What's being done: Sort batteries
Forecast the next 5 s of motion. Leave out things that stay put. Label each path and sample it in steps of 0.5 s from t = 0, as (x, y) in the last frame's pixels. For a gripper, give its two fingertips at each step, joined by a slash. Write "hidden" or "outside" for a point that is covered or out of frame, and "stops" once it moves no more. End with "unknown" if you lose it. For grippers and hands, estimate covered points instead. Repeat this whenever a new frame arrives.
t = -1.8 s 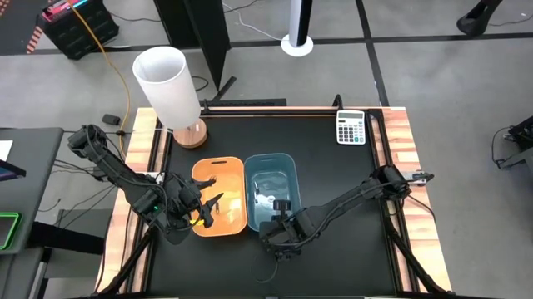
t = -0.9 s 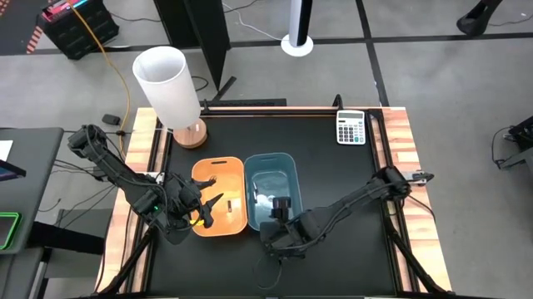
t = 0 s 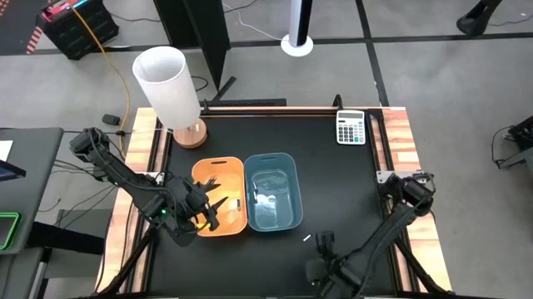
right gripper: (316, 246)/(315, 258) (309, 233)/(310, 244) (306, 231)/(308, 243) (307, 233)/(309, 243) (308, 235)/(310, 244) (309, 237)/(311, 245) (311, 239)/(312, 248) (313, 241)/(313, 251) (322, 247)/(321, 258) (343, 260)/(340, 272) (348, 272)/(345, 284)

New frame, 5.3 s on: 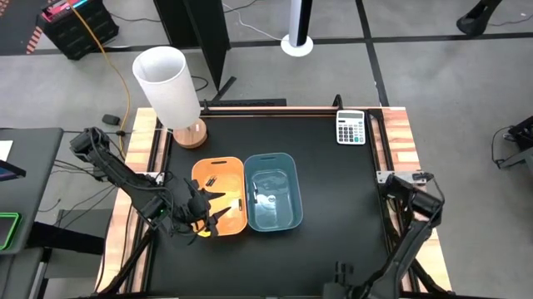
right gripper: (337, 278)/(336, 291) (330, 286)/(329, 297) (329, 286)/(328, 297) (328, 285)/(327, 297) (326, 284)/(326, 296) (324, 284)/(324, 295) (322, 283)/(322, 294) (320, 284)/(320, 294) (318, 285)/(318, 293) (314, 285)/(315, 293) (311, 285)/(313, 292)

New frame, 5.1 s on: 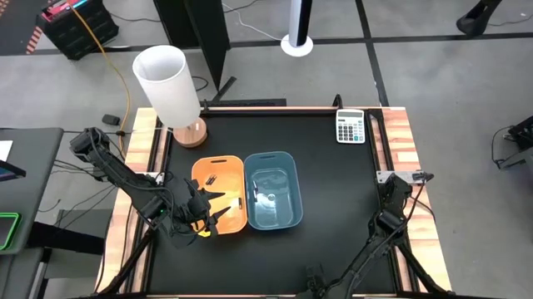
silver battery: hidden hidden hidden hidden hidden hidden hidden (272, 233) hidden hidden (273, 208)
left gripper: (226, 194)/(231, 207) (226, 194)/(231, 207) (225, 195)/(231, 208) (224, 197)/(230, 211) (224, 199)/(229, 213) (223, 201)/(228, 214) (224, 201)/(229, 214) (225, 202)/(230, 215) (227, 202)/(231, 214) (237, 202)/(239, 209) (240, 199)/(240, 201)
right gripper: (311, 285)/(312, 292) (307, 283)/(309, 290) (303, 281)/(306, 288) (296, 277)/(298, 283) (289, 274)/(290, 278) (281, 269)/(281, 272) (272, 256)/(271, 259) (273, 227)/(272, 230) (273, 212)/(271, 217) (270, 222)/(269, 226) (276, 225)/(275, 228)

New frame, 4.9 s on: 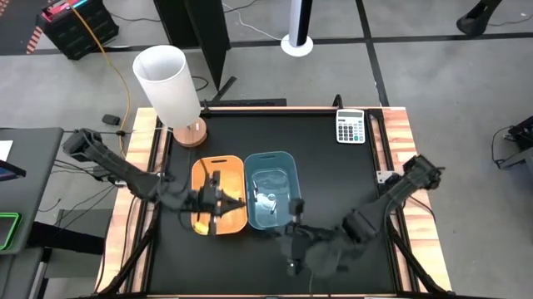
left gripper: (246, 203)/(246, 204) (216, 186)/(216, 188) (211, 183)/(211, 184) (207, 180)/(207, 182) (204, 179)/(204, 180) (206, 180)/(206, 181) (209, 181)/(209, 183) stops
right gripper: (267, 229)/(266, 233) (309, 208)/(309, 210) (330, 199)/(330, 200) (328, 185)/(328, 187) (326, 177)/(326, 179) (326, 181)/(326, 182) (326, 185)/(326, 186) stops

